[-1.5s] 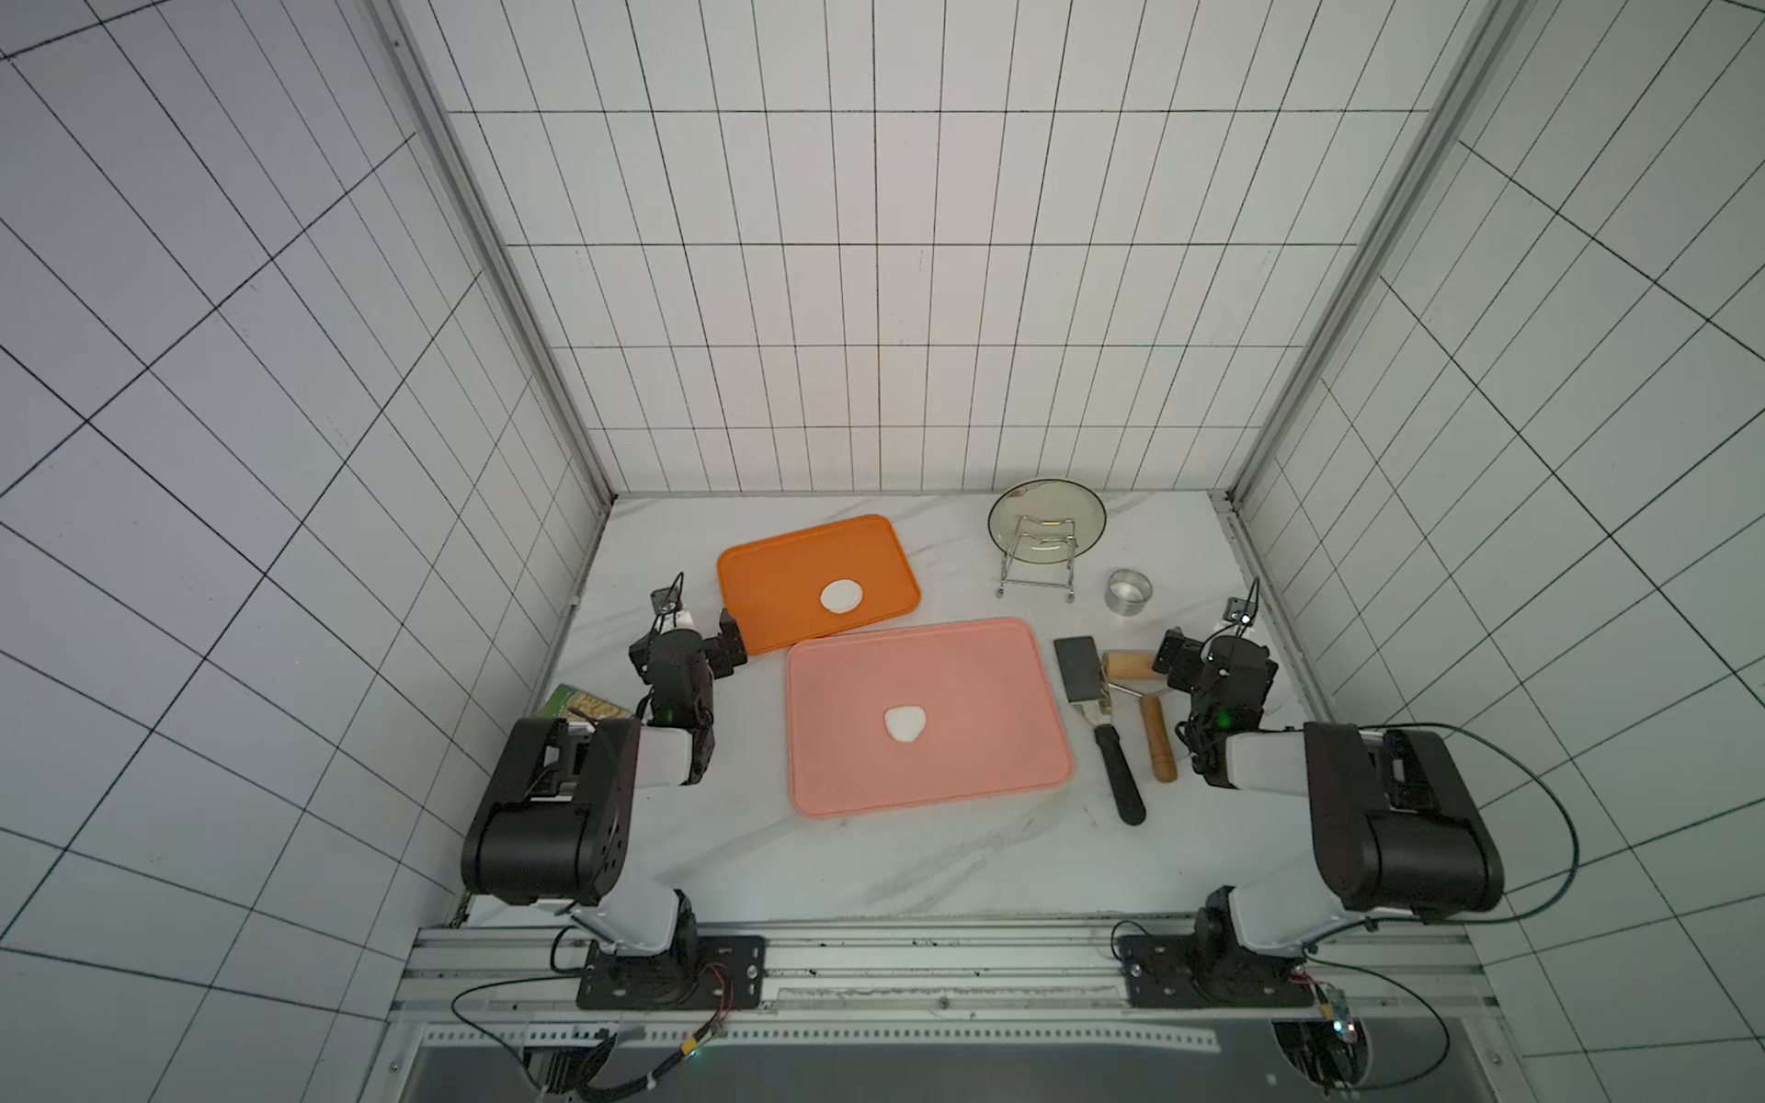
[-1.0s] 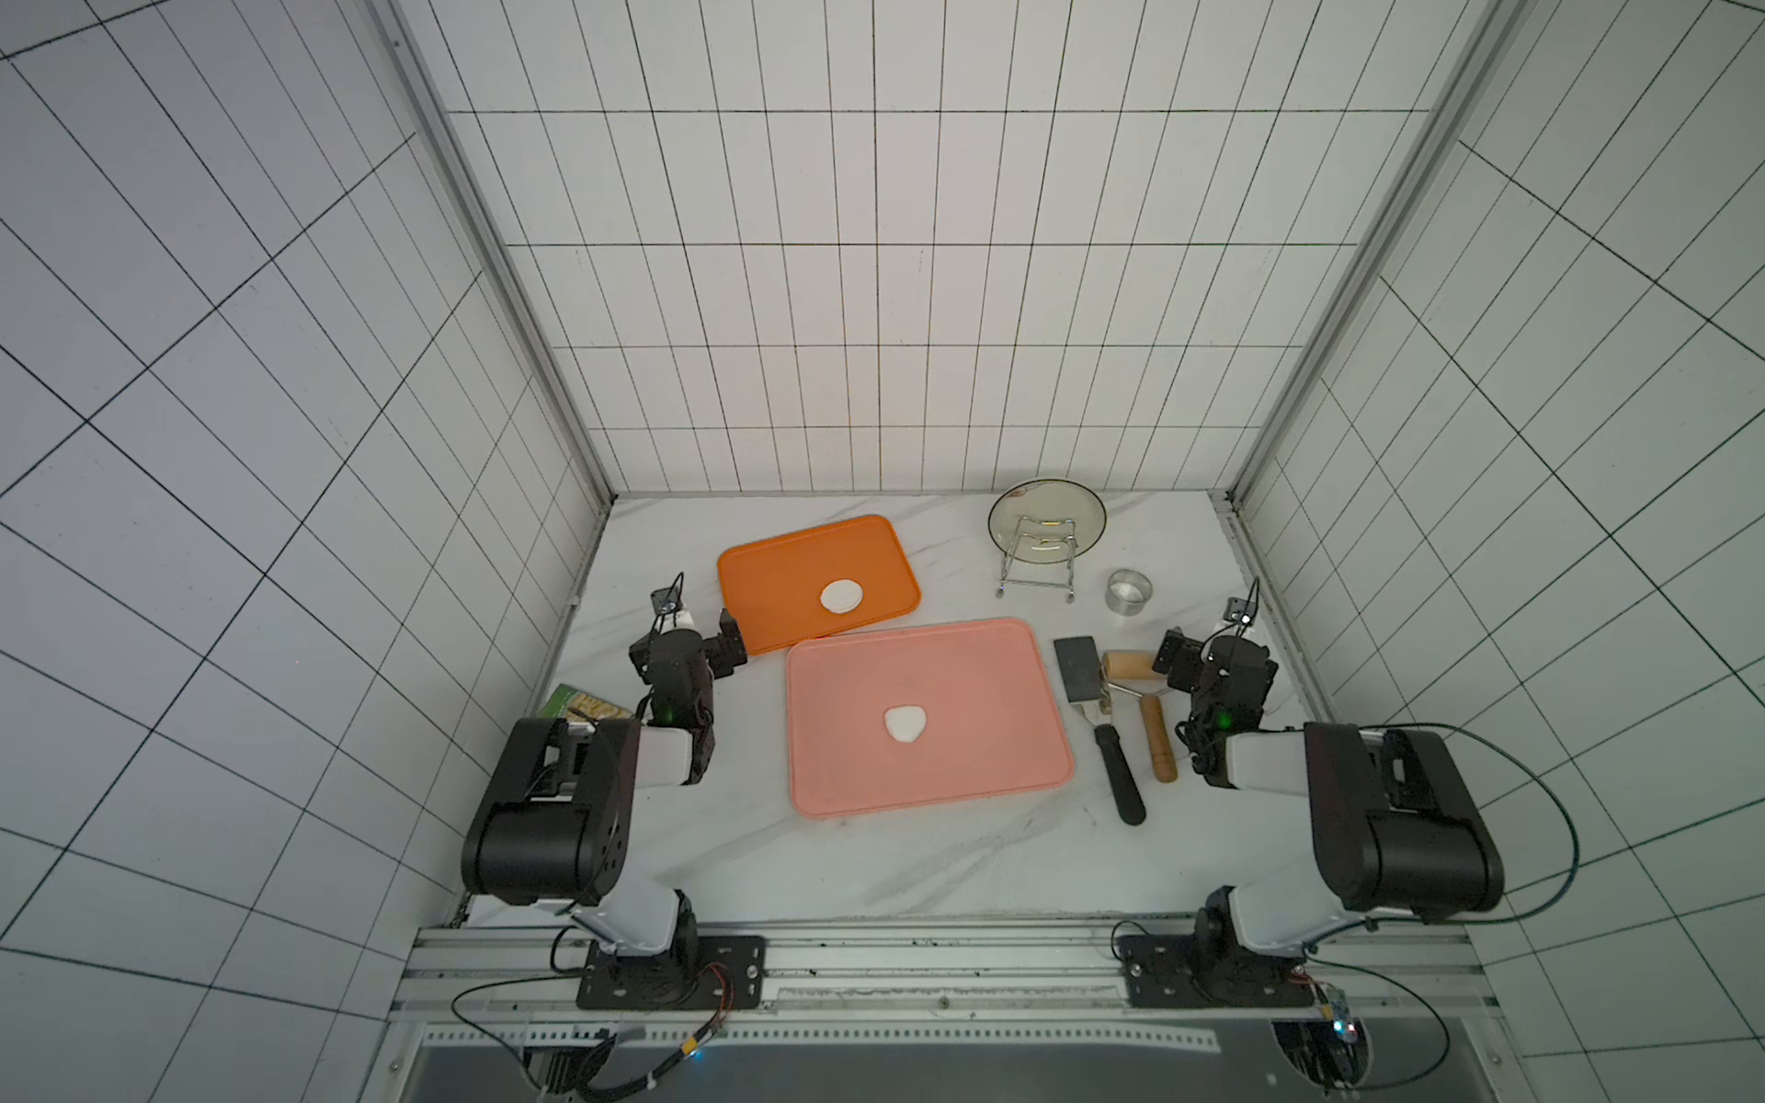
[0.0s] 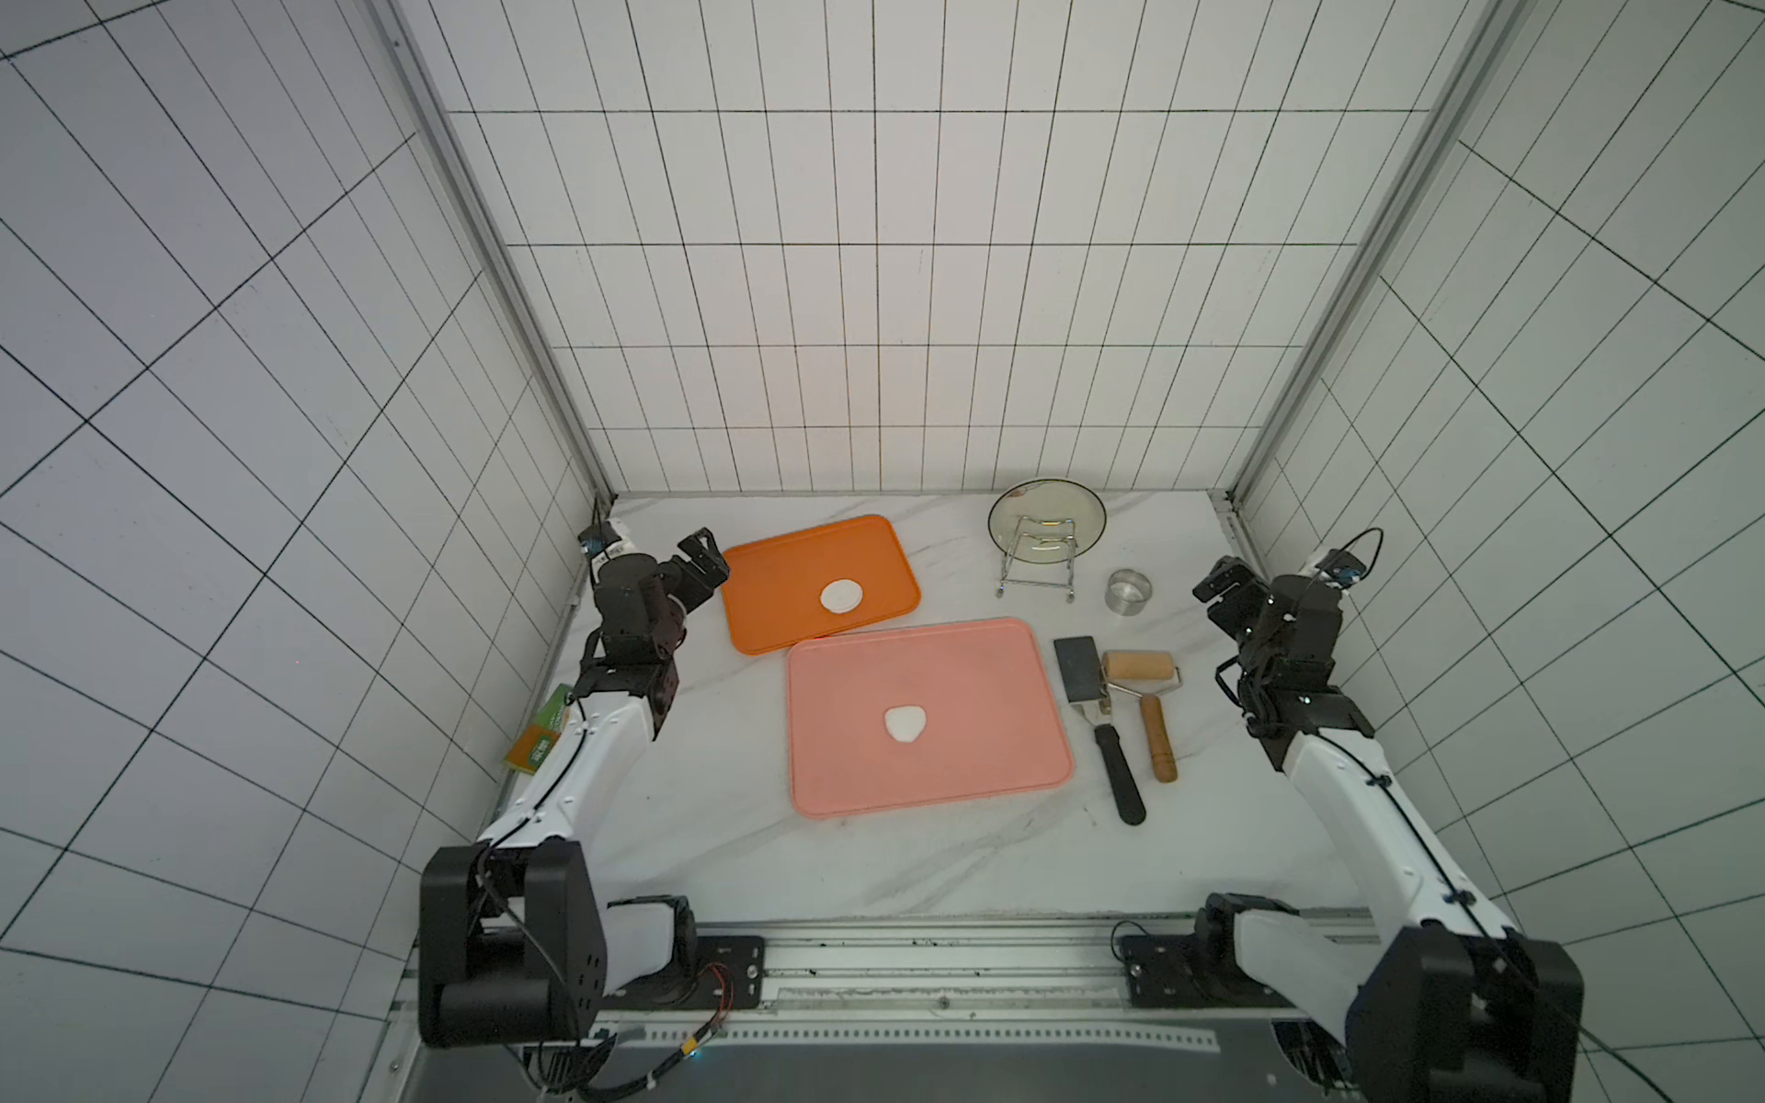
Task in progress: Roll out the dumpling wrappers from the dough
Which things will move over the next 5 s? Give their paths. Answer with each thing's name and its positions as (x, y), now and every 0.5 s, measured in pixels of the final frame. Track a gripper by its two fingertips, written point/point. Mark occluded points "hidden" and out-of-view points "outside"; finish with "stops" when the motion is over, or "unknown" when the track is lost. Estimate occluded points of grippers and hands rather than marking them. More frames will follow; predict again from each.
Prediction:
wooden dough roller: (1147, 703) (1147, 703) (1147, 703) (1147, 703) (1153, 698) (1156, 689) (1092, 671) (1019, 671) (1000, 661) stops
robot's left gripper: (656, 574)/(706, 535) (786, 627)/(824, 601) (834, 685)/(875, 667) (843, 695)/(884, 678) (844, 699)/(885, 681) (843, 696)/(885, 679) (861, 655)/(900, 640) (927, 670)/(964, 660) (957, 660)/(983, 652) (986, 652)/(987, 652) (973, 655)/(974, 654)
robot's right gripper: (1224, 560)/(1279, 607) (1182, 658)/(1229, 700) (1153, 729)/(1193, 755) (1133, 746)/(1170, 764) (1136, 729)/(1159, 739) (1144, 711)/(1164, 720) (1084, 705)/(1103, 707) (1026, 714)/(1043, 708) (1004, 709)/(1021, 700) (999, 705)/(1016, 695) (996, 699)/(1031, 681)

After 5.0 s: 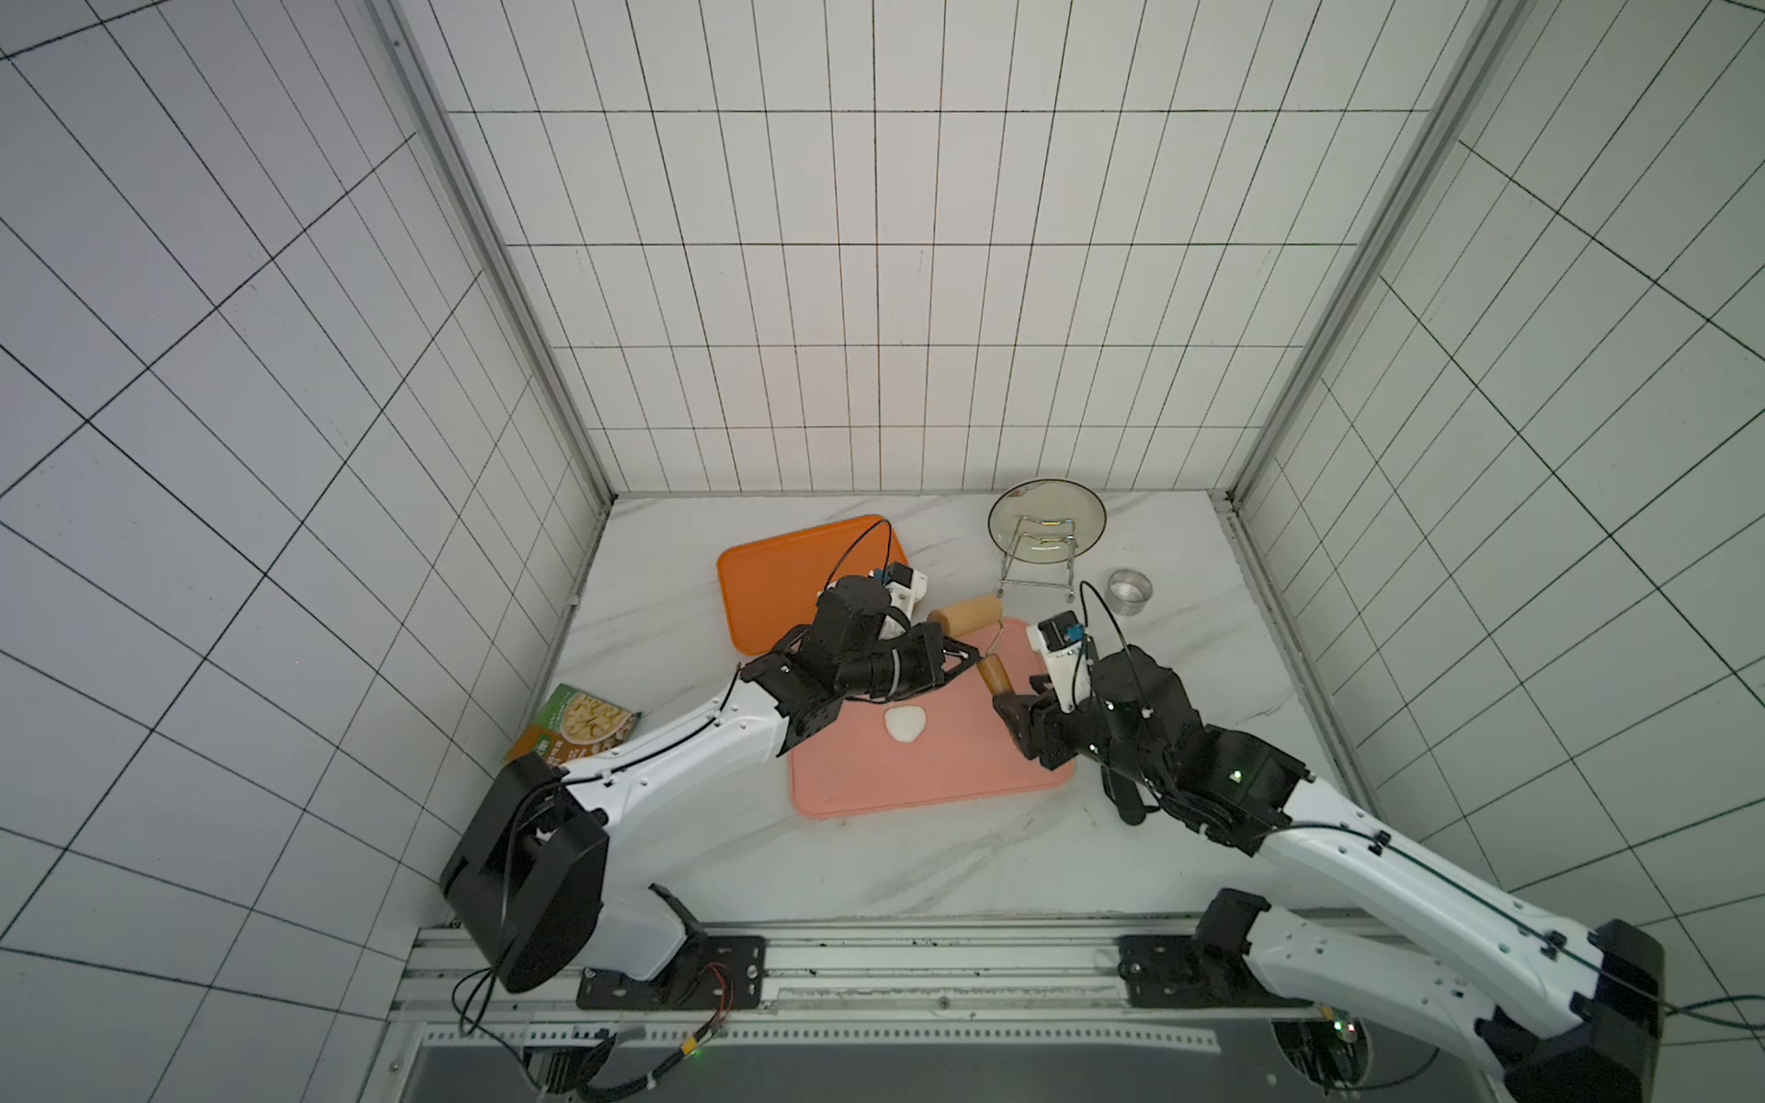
wooden dough roller: (990, 654) (964, 611) (937, 568) (934, 558) (936, 556) (938, 554) (940, 563) (965, 605) (995, 637) (1003, 653) (986, 673)
robot's left gripper: (973, 655)/(974, 654) (906, 605)/(908, 604) (903, 565)/(904, 564) (909, 558)/(910, 558) (915, 558)/(916, 557) (920, 559)/(921, 559) (917, 567)/(924, 559) (853, 615)/(873, 595) (761, 711)/(792, 686) (767, 743)/(788, 728) (782, 748)/(796, 739)
robot's right gripper: (996, 699)/(1031, 681) (1016, 625)/(1053, 635) (992, 579)/(987, 598) (985, 580)/(975, 594) (983, 568)/(976, 579) (979, 570)/(975, 578) (979, 571)/(976, 577) (999, 599)/(1004, 608) (1027, 636)/(1041, 643) (1027, 638)/(1041, 643) (1000, 668)/(1015, 671)

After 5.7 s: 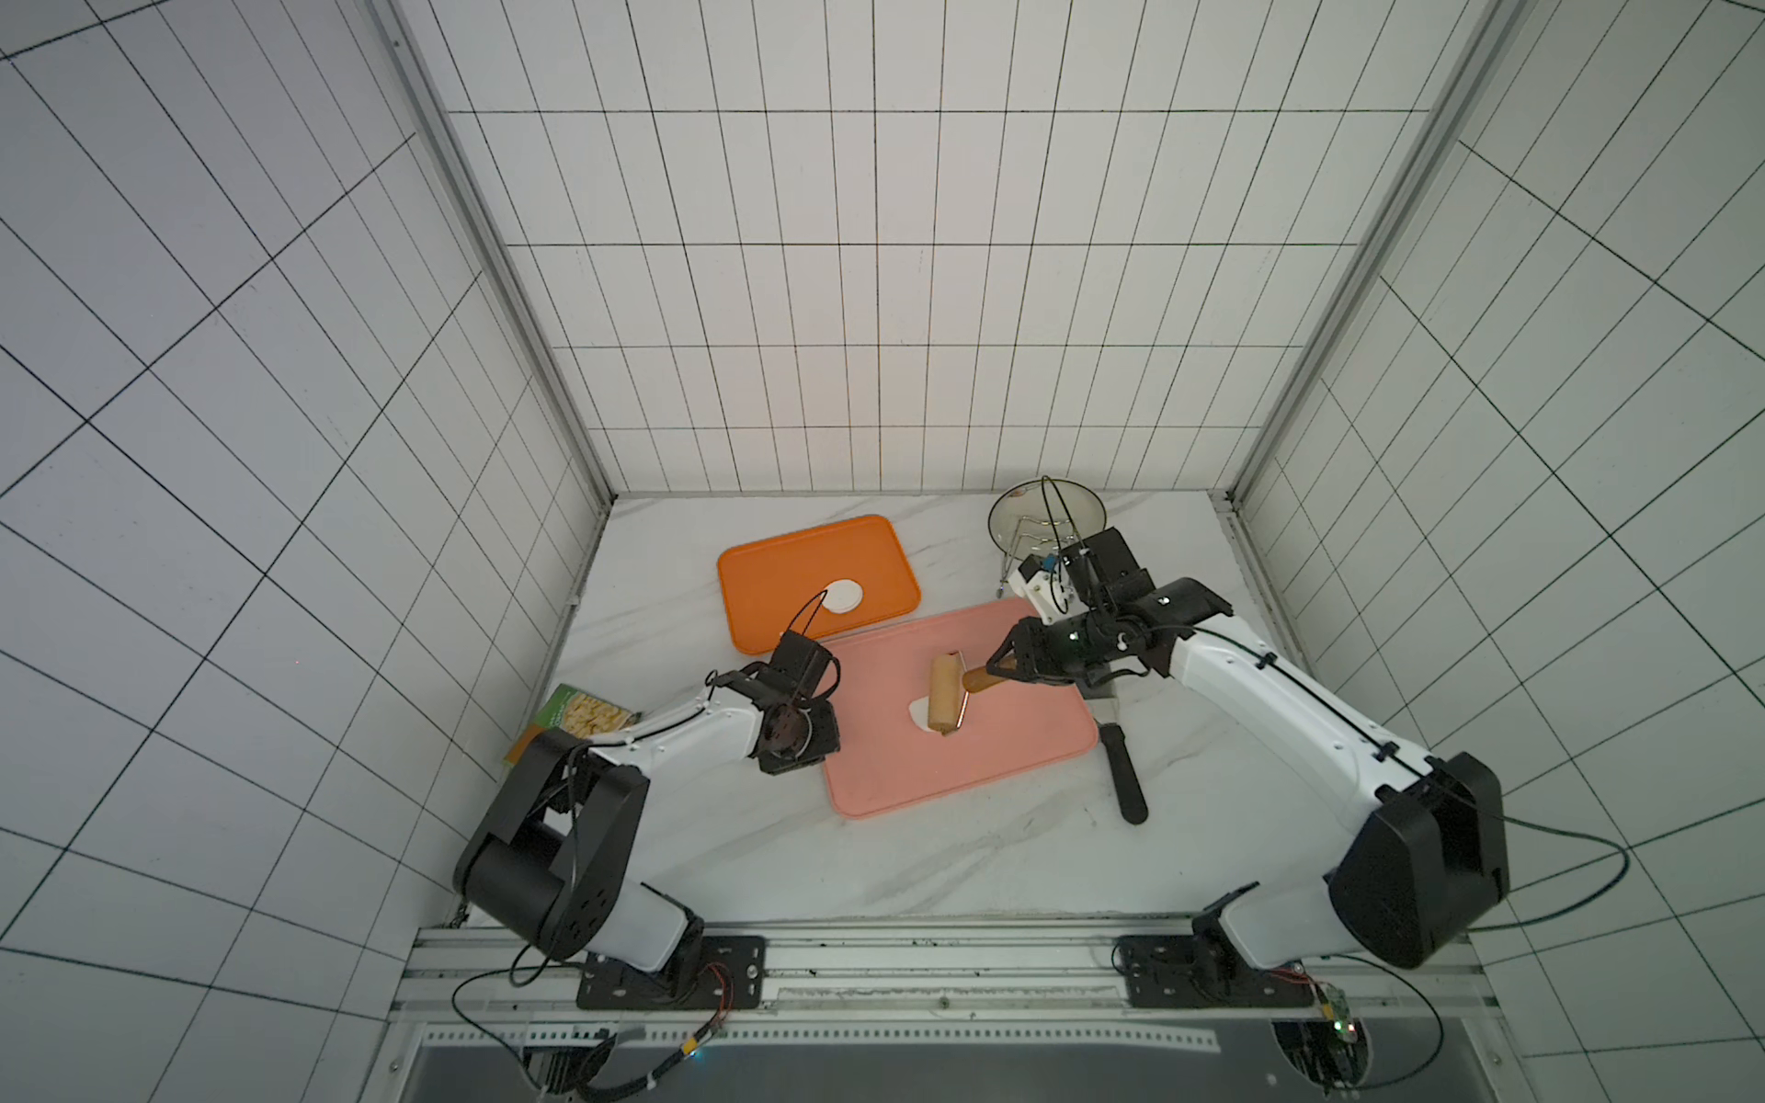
robot's right gripper: (989, 668)/(1004, 669) (987, 683)/(1001, 685) (984, 691)/(999, 692) (977, 691)/(991, 693) (976, 689)/(990, 691) (951, 683)/(965, 684) (970, 668)/(984, 669) (980, 672)/(994, 673) (1004, 675)/(1019, 678) (982, 674)/(995, 677) (1007, 679)/(1021, 684)

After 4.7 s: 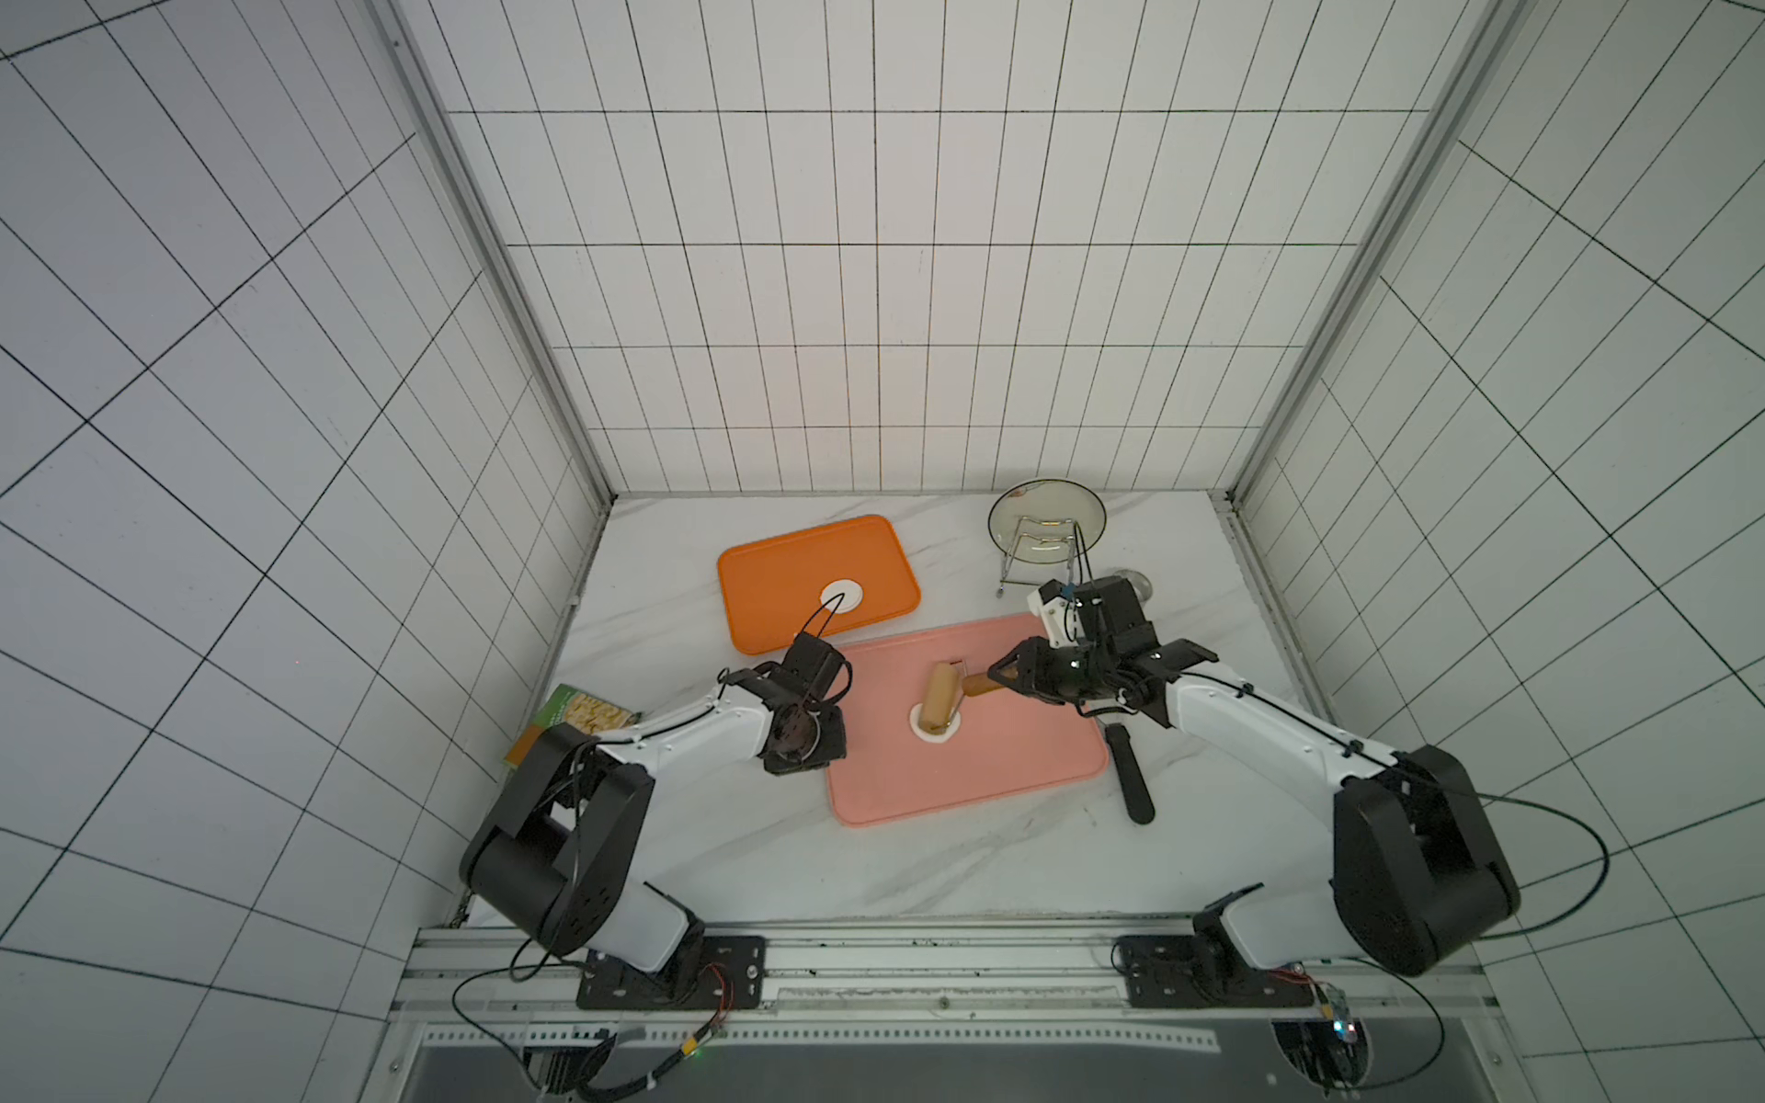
wooden dough roller: (965, 689) (960, 687) (962, 687) (958, 687) (975, 691) (968, 690) (985, 693) (985, 694) (990, 694) (1015, 700) (985, 728)
robot's right gripper: (995, 675)/(1008, 679) (990, 679)/(1003, 683) (1002, 678)/(1014, 683) (987, 680)/(1000, 684) (1008, 682)/(1021, 687) (983, 675)/(995, 679) (1000, 686)/(1013, 690) (1018, 690)/(1032, 695) (1020, 687)/(1034, 692) (1034, 689)/(1048, 693) (1001, 710)/(1016, 710)

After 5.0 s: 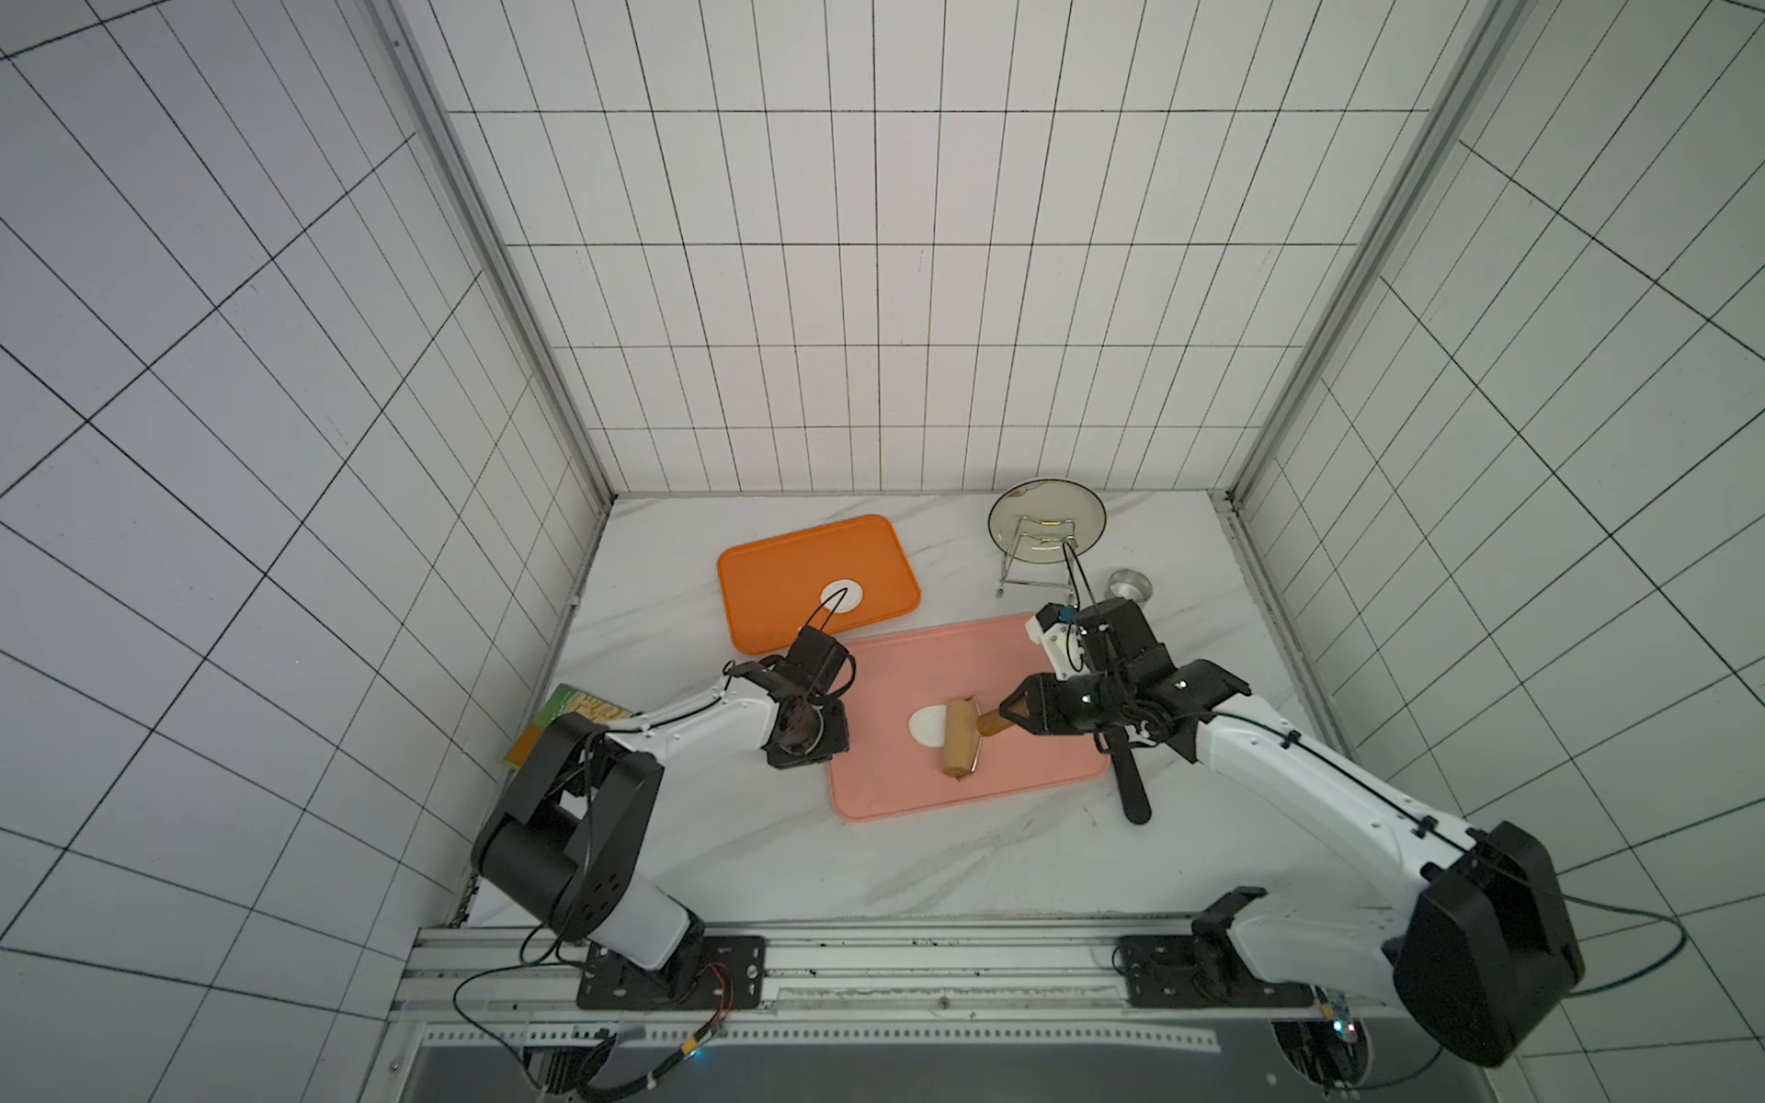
wooden dough roller: (985, 728) (954, 717) (965, 714) (951, 705) (957, 701) (962, 698) (947, 691) (939, 687) (946, 684) stops
robot's right gripper: (1001, 710)/(1016, 710) (982, 702)/(995, 702) (992, 699)/(1006, 700) (977, 692)/(990, 693) (977, 686)/(990, 687) (998, 686)/(1011, 688) (972, 679)/(985, 681) (967, 675)/(980, 678) (986, 675)/(999, 678) (966, 667)/(979, 670) (981, 669)/(995, 672)

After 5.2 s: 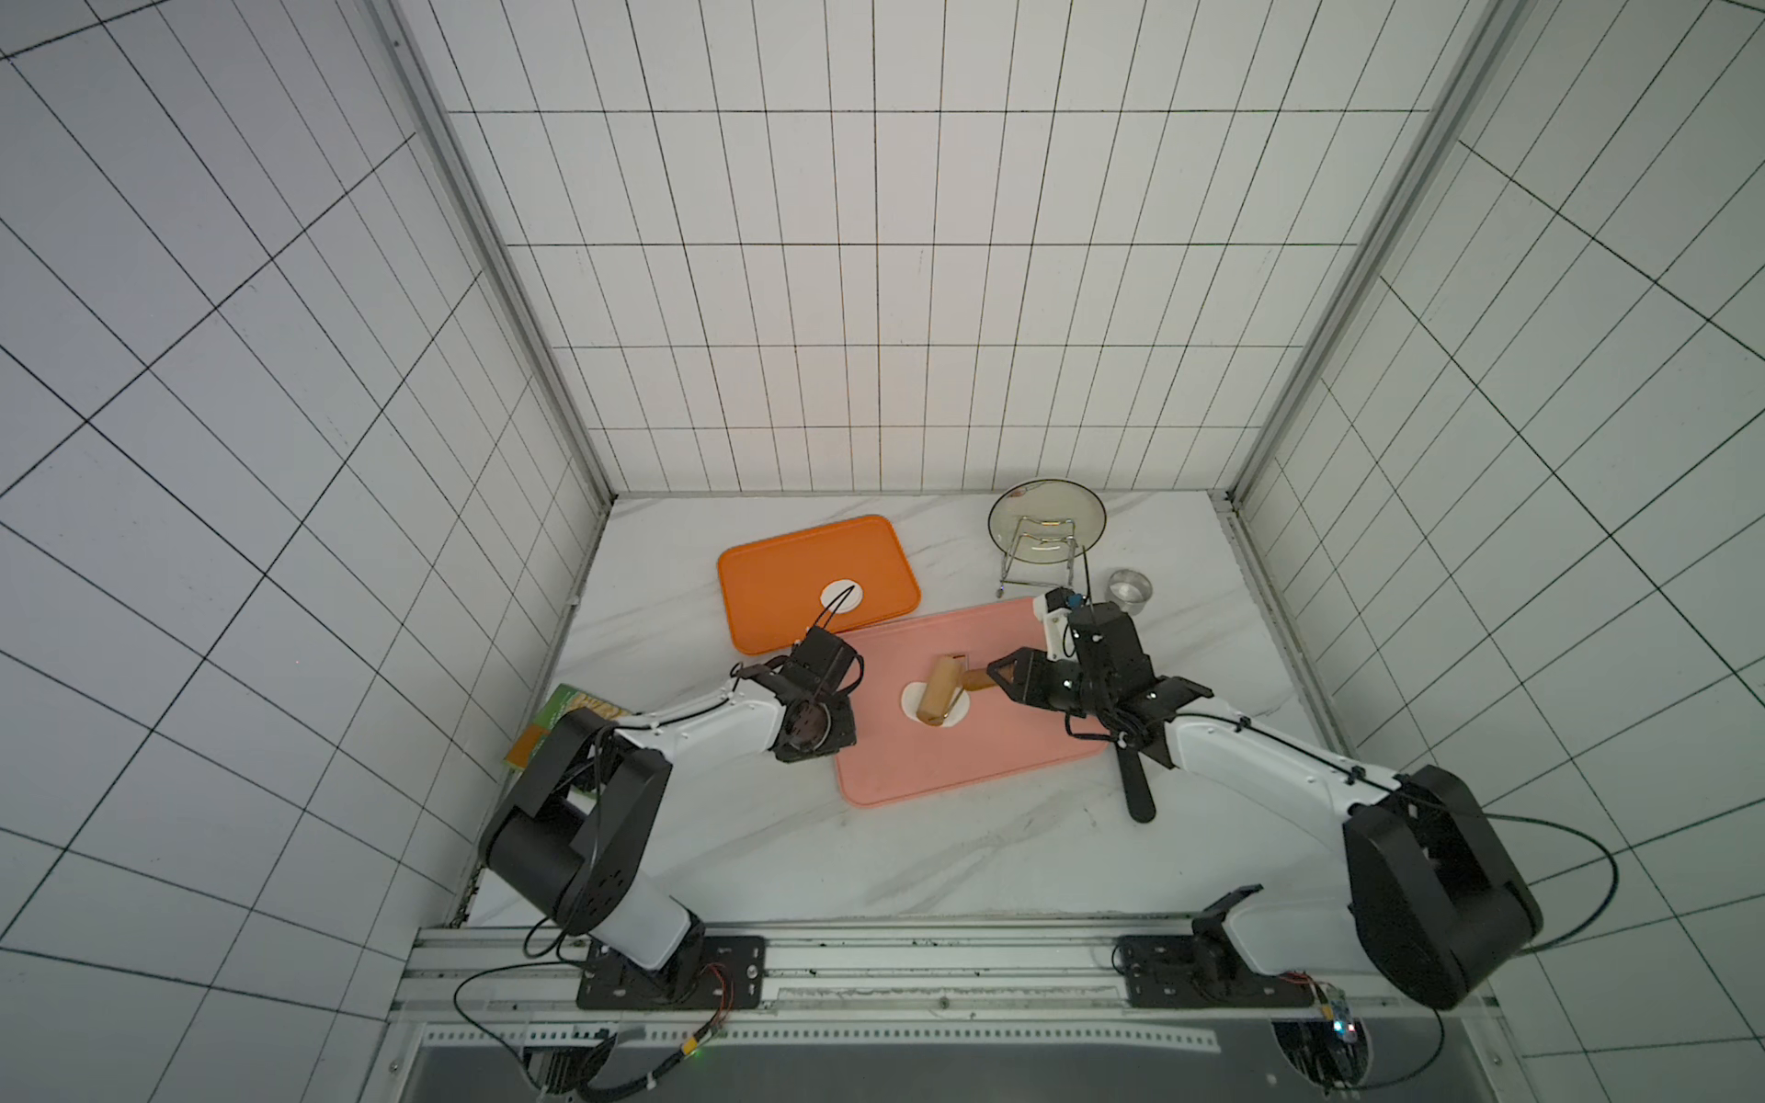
wooden dough roller: (965, 684) (945, 675) (965, 679) (959, 675) (975, 680) (1006, 690) (1002, 693) (990, 695) (976, 692) (960, 689) (954, 687)
robot's right gripper: (996, 674)/(1010, 678) (965, 662)/(979, 665) (1004, 673)/(1018, 677) (981, 667)/(994, 671) (1019, 677)/(1033, 681) (1037, 684)/(1052, 689) (1035, 681)/(1051, 684) (1007, 676)/(1021, 675) (998, 673)/(1011, 673) (988, 673)/(1001, 673) (976, 669)/(988, 671)

